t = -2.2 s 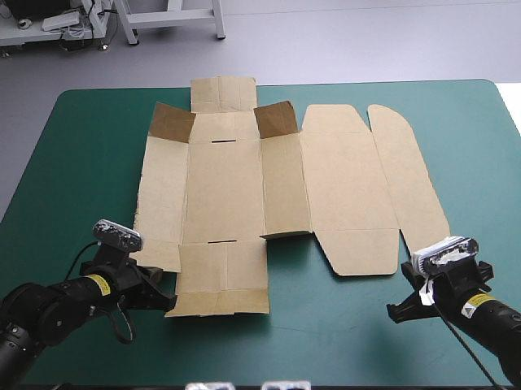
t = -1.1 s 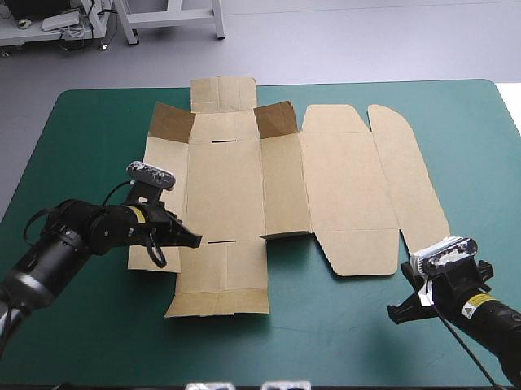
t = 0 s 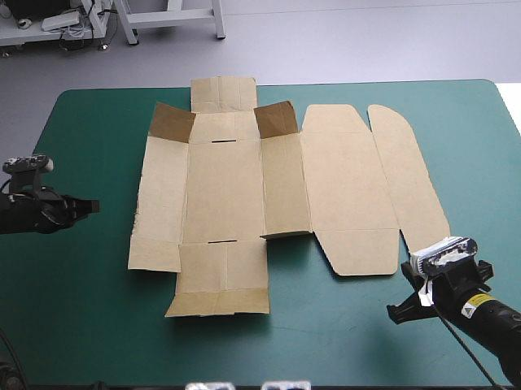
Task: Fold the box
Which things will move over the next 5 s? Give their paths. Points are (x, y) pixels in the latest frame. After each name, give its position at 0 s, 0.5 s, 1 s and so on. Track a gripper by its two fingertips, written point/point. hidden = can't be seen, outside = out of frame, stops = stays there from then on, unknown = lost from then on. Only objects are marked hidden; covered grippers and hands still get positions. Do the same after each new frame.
brown cardboard box: (282, 192) (282, 192) (282, 192) (282, 192) (283, 191) (284, 191) (290, 186) (297, 181) (306, 213) (303, 237) (298, 246)
left gripper: (99, 205)/(94, 208) (101, 196)/(104, 211) (137, 207)/(120, 223) (150, 211)/(137, 227) (160, 212)/(152, 222) (169, 214)/(167, 218) (178, 196)/(176, 198) (187, 175)/(184, 177) (199, 167)/(196, 166) (215, 158)/(212, 155) (226, 157)/(224, 153)
right gripper: (402, 267)/(409, 263) (402, 267)/(409, 263) (402, 267)/(409, 263) (401, 267)/(408, 263) (401, 267)/(407, 263) (400, 267)/(406, 263) (400, 267)/(406, 263) (400, 267)/(406, 263) (399, 265)/(405, 261) (400, 246)/(406, 242) (396, 197)/(402, 192)

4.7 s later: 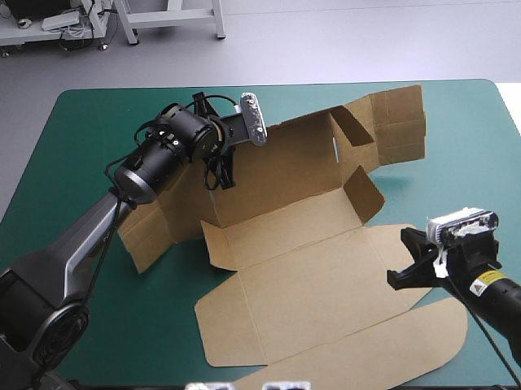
brown cardboard box: (299, 242) (298, 248) (288, 251) (278, 255) (268, 258) (263, 261) (258, 263) stops
left gripper: (222, 154)/(220, 150) (229, 159)/(227, 155) (224, 163)/(223, 159) (219, 166)/(218, 162) (214, 170)/(213, 166) stops
right gripper: (401, 234)/(408, 229) (392, 174)/(398, 168) (380, 163)/(385, 158) (367, 152)/(372, 148) (355, 142)/(359, 139) (349, 153)/(352, 149) (343, 163)/(346, 159) (341, 205)/(344, 198) (336, 214)/(337, 209) (325, 229)/(327, 226) (312, 227)/(315, 224)

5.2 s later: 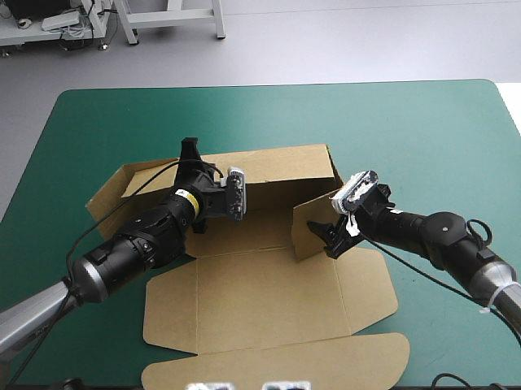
brown cardboard box: (256, 262) (256, 265) (260, 264) (272, 258) (287, 248) (288, 247) (289, 254) (292, 251) (306, 250) stops
left gripper: (214, 171)/(213, 167) (218, 180)/(217, 176) (221, 186)/(220, 176) (231, 201)/(231, 175) (247, 219)/(247, 177) (226, 206)/(221, 164) (185, 188)/(168, 152) (120, 171)/(108, 149) (107, 167)/(98, 150) stops
right gripper: (308, 225)/(310, 222) (309, 223)/(311, 219) (324, 207)/(329, 203) (334, 198)/(339, 194) (344, 187)/(349, 183) (341, 180)/(347, 176) (334, 177)/(339, 172) (343, 172)/(347, 167) (369, 181)/(374, 177) (373, 186)/(379, 183) (370, 183)/(379, 181)

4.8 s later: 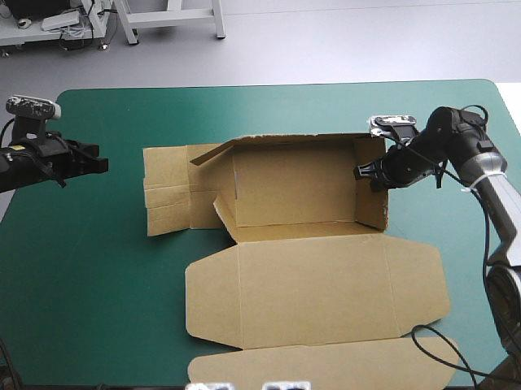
brown cardboard box: (305, 253) (305, 251) (304, 249) (304, 248) (300, 248) (305, 246) (322, 223) (325, 202) (317, 200) (318, 199) (326, 200)
left gripper: (107, 166)/(99, 149) (108, 167)/(100, 151) (109, 168)/(101, 152) (109, 169)/(103, 154) (110, 170)/(103, 154) (110, 169)/(103, 154) (106, 169)/(96, 155) (117, 170)/(107, 164) (145, 170)/(142, 172) (174, 165)/(173, 168) (196, 160)/(196, 164)
right gripper: (373, 188)/(379, 185) (367, 178)/(379, 175) (361, 168)/(378, 165) (356, 159)/(377, 156) (351, 178)/(367, 174) (355, 177)/(365, 174) (382, 145)/(390, 142) (400, 125)/(407, 121) stops

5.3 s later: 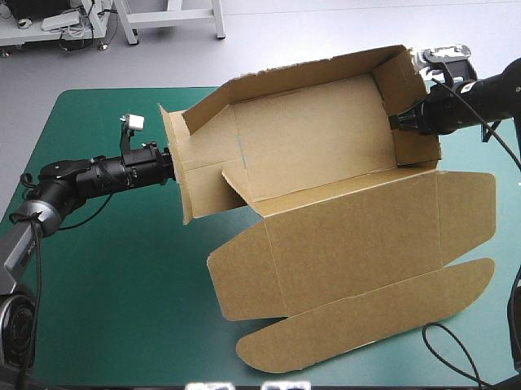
brown cardboard box: (336, 201) (345, 198) (351, 198) (350, 194) (331, 187) (308, 187) (315, 191) (315, 207) (310, 228) (304, 241) (301, 246)
left gripper: (202, 158)/(202, 162) (214, 156)/(214, 160) (232, 158)/(232, 163) (239, 152)/(239, 158) (245, 139)/(245, 145) (224, 128)/(223, 132) (231, 136)/(226, 131) (234, 143)/(223, 137) (233, 156)/(219, 153) (231, 169)/(220, 165) (232, 172)/(221, 169)
right gripper: (402, 126)/(409, 122) (404, 125)/(411, 121) (405, 125)/(412, 121) (404, 123)/(411, 119) (384, 118)/(391, 114) (363, 116)/(370, 112) (366, 118)/(373, 114) (368, 136)/(376, 132) (365, 161)/(373, 157) (358, 175)/(367, 172) (349, 182)/(366, 178)

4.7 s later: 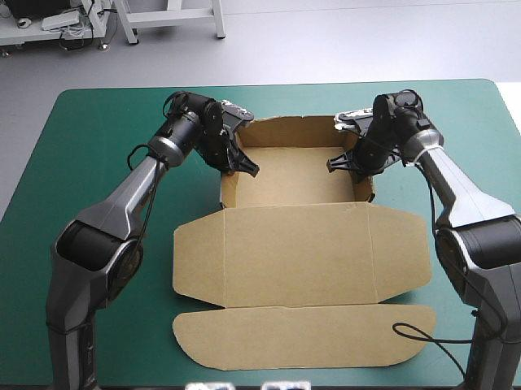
brown cardboard box: (301, 245) (300, 246) (299, 247) (299, 247) (299, 247) (298, 247) (299, 247) (339, 239) (405, 212) (452, 212) (452, 214)
left gripper: (230, 172)/(221, 170) (235, 173)/(220, 168) (240, 173)/(218, 165) (226, 155)/(208, 145) (206, 137)/(196, 125) (165, 220)/(158, 199) (126, 297)/(122, 268) (126, 296)/(122, 268) (124, 295)/(119, 267) stops
right gripper: (356, 180)/(364, 177) (344, 184)/(368, 179) (332, 189)/(371, 180) (338, 176)/(366, 170) (348, 161)/(360, 159) (348, 176)/(359, 173) (348, 188)/(358, 185) (381, 169)/(390, 165) (440, 154)/(449, 151) outside (502, 158)/(519, 164)

